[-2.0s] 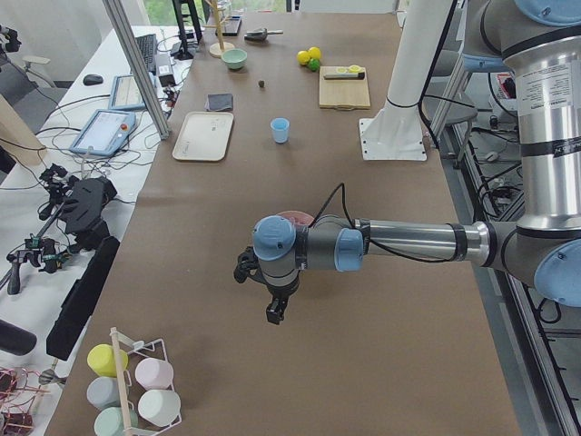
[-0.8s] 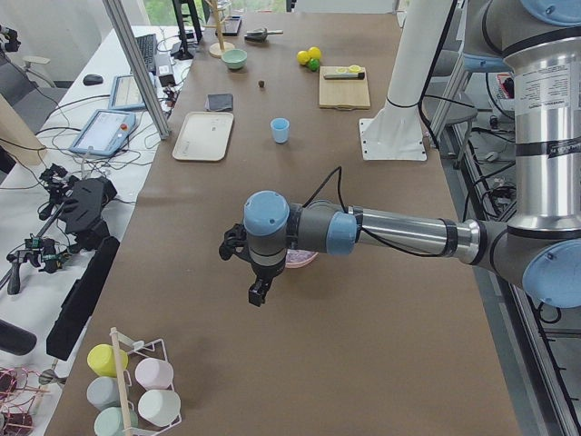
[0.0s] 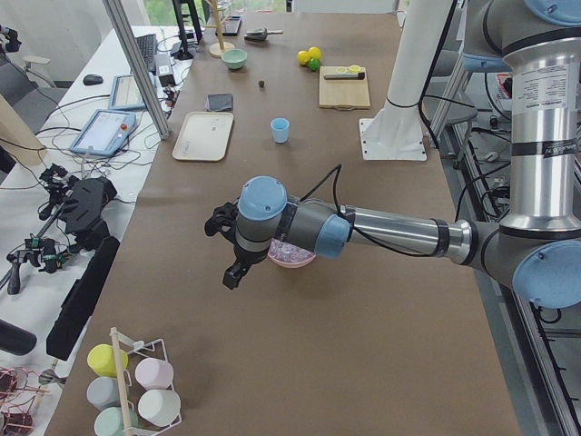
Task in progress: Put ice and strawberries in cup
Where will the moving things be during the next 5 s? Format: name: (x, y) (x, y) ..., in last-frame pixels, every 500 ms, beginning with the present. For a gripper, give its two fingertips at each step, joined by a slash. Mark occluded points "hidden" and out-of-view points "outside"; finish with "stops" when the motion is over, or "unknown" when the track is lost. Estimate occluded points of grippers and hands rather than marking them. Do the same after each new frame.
clear ice cube: (290, 254) (290, 254) (290, 254) (290, 254) (290, 254) (290, 254) (290, 254) (290, 254) (289, 250) (289, 247) (278, 224)
robot's left gripper: (235, 284)/(256, 259) (235, 268)/(255, 243) (249, 261)/(265, 237) (269, 247)/(289, 228) (280, 246)/(301, 231) (288, 254)/(309, 243) (292, 255)/(311, 245) (295, 257)/(312, 248) (297, 257)/(310, 251) (299, 250)/(306, 246) (286, 227)/(292, 222)

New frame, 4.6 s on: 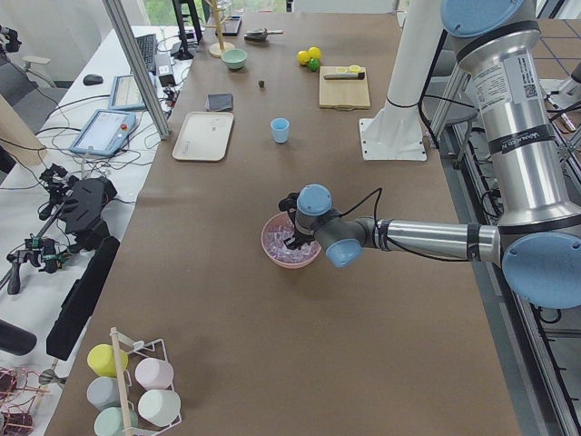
clear ice cube: (289, 246) (276, 221) (265, 195) (266, 160) (266, 132) (264, 127) hidden hidden hidden hidden hidden
robot's left gripper: (299, 248)/(306, 244) (283, 222)/(289, 216) (271, 187)/(275, 180) (270, 158)/(273, 152) (269, 134)/(271, 128) (268, 123)/(269, 118) (276, 123)/(277, 118) (278, 123)/(280, 117) (275, 130)/(280, 113) (269, 144)/(277, 126) (263, 177)/(275, 160)

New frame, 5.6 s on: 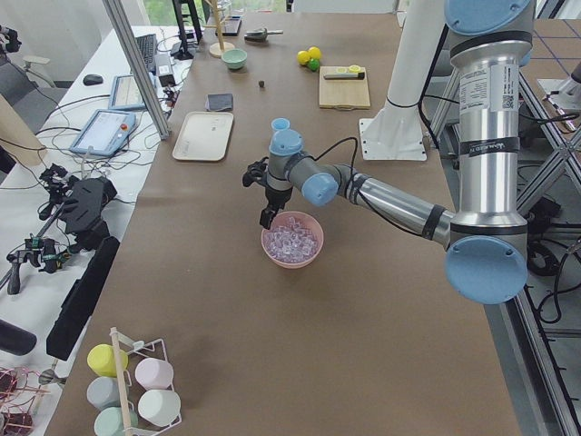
clear ice cube: (281, 254) (281, 254) (281, 254) (281, 254) (281, 254) (281, 254) (281, 252) (282, 247) (283, 243) (276, 225) (270, 205)
robot's left gripper: (269, 234)/(282, 215) (271, 252)/(282, 232) (276, 253)/(285, 231) (278, 257)/(288, 236) (280, 256)/(289, 235) (281, 255)/(290, 234) (282, 252)/(290, 236) (283, 249)/(288, 238) (285, 244)/(290, 233) (283, 230)/(288, 219) (271, 199)/(276, 188)

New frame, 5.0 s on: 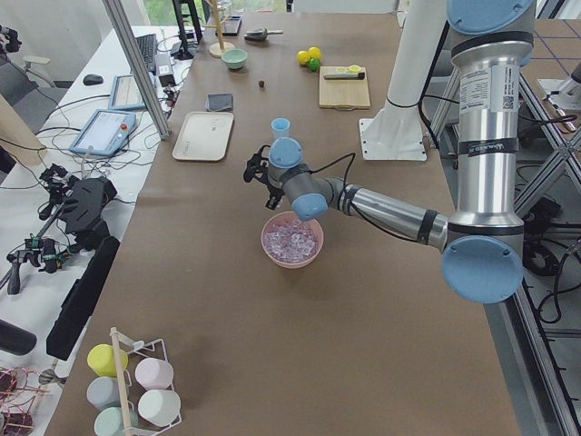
clear ice cube: (270, 208) (268, 170) (269, 141) (274, 127) hidden hidden hidden hidden hidden hidden hidden
robot's left gripper: (272, 202)/(277, 191) (265, 162)/(268, 151) (270, 136)/(271, 125) (272, 126)/(274, 116) (277, 123)/(278, 113) (279, 123)/(280, 110) (276, 125)/(278, 105) (266, 138)/(270, 118) (246, 194)/(258, 174) (241, 245)/(258, 223) (243, 251)/(261, 228)
robot's right gripper: (289, 12)/(291, 4) (290, 12)/(291, 4) (290, 12)/(291, 4) (290, 12)/(291, 4) (290, 12)/(291, 4) (290, 12)/(291, 4) (290, 12)/(291, 4) (287, 11)/(288, 4) (282, 16)/(281, 9) (270, 35)/(270, 28) (258, 71)/(261, 62)

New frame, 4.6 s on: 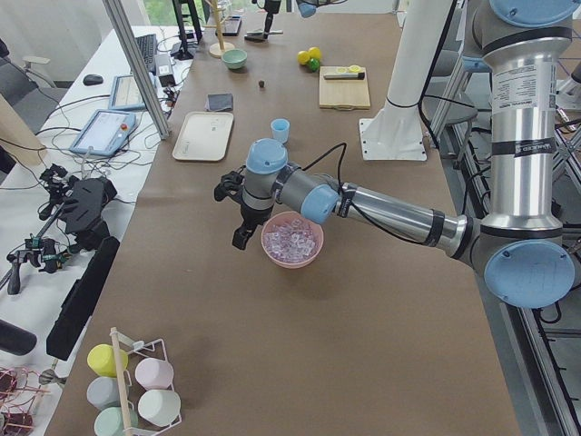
small dark strawberry: (261, 84) (261, 84) (261, 84) (261, 84) (258, 82) (254, 86) (261, 101) (272, 115) (276, 119) hidden hidden
robot's left gripper: (241, 247)/(259, 225) (244, 252)/(261, 229) (246, 254)/(264, 232) (245, 253)/(262, 231) (244, 254)/(261, 231) (243, 254)/(260, 232) (238, 255)/(256, 232) (235, 257)/(252, 234) (234, 258)/(252, 235) (234, 259)/(251, 236) (238, 278)/(251, 251)
robot's right gripper: (267, 39)/(269, 32) (257, 75)/(260, 66) (259, 89)/(261, 80) (261, 90)/(263, 83) (258, 87)/(259, 84) (253, 89)/(254, 86) (260, 107)/(261, 104) (271, 120)/(273, 116) (276, 124)/(277, 120) (277, 119)/(280, 110) (270, 94)/(274, 84)

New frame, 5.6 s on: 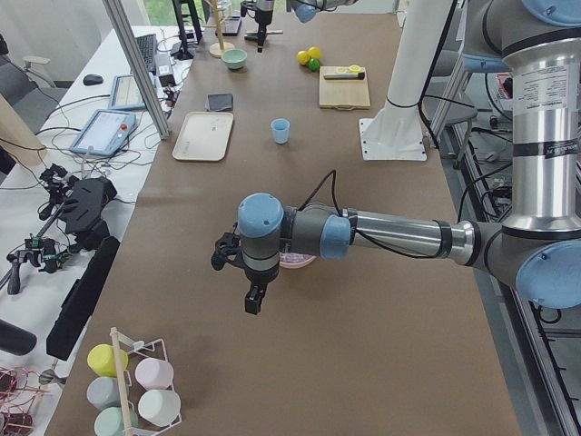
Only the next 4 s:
robot's left gripper: (255, 308)/(267, 277) (263, 311)/(275, 280) (268, 311)/(279, 279) (268, 312)/(279, 280) (273, 315)/(284, 283) (277, 318)/(287, 286) stops
robot's right gripper: (260, 57)/(261, 47) (272, 35)/(270, 25) (288, 20)/(286, 9) (295, 11)/(294, 1) (296, 8)/outside (296, 6)/outside (300, 6)/outside stops

